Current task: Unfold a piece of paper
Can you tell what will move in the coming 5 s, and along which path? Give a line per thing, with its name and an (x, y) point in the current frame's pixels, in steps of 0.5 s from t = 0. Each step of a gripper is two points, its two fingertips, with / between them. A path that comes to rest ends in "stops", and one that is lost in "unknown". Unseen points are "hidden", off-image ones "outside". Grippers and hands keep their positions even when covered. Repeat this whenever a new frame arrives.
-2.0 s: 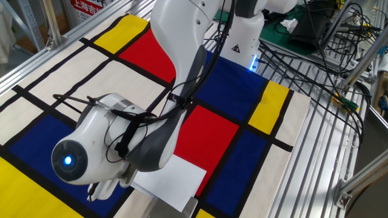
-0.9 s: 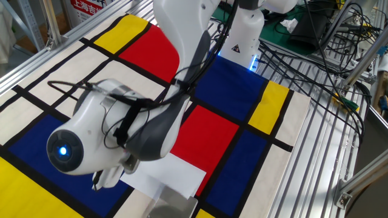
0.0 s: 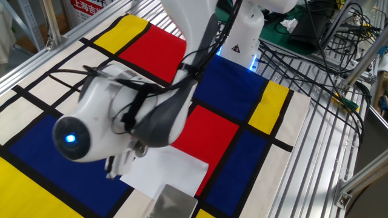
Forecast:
white paper sheet: (166, 170) (169, 167) (171, 163) (172, 162) stops
gripper: (148, 116)/(142, 144) (150, 109)/(147, 138) (148, 108)/(149, 136) (144, 109)/(152, 136) (143, 111)/(153, 137) (143, 111)/(153, 137) (143, 111)/(153, 137) (144, 135)/(144, 135) (131, 147)/(131, 147) (124, 154)/(124, 154) (119, 158)/(119, 158)

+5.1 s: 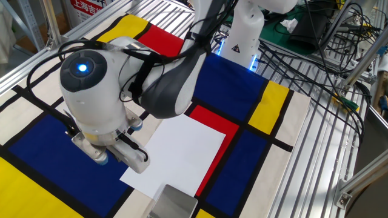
gripper: (119, 158)/(119, 158) (119, 157)/(119, 157) (122, 133)/(122, 133) (126, 124)/(126, 124) (125, 123)/(125, 123) (124, 121)/(124, 121) (126, 120)/(126, 120) (126, 119)/(126, 119) (128, 117)/(128, 117) (130, 113)/(130, 113) (141, 105)/(141, 105)

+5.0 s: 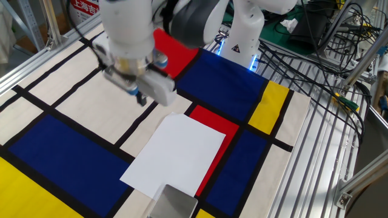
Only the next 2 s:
gripper: (141, 104)/(141, 104) (145, 100)/(145, 100) (147, 100)/(147, 100) (166, 95)/(166, 95) (167, 94)/(167, 94)

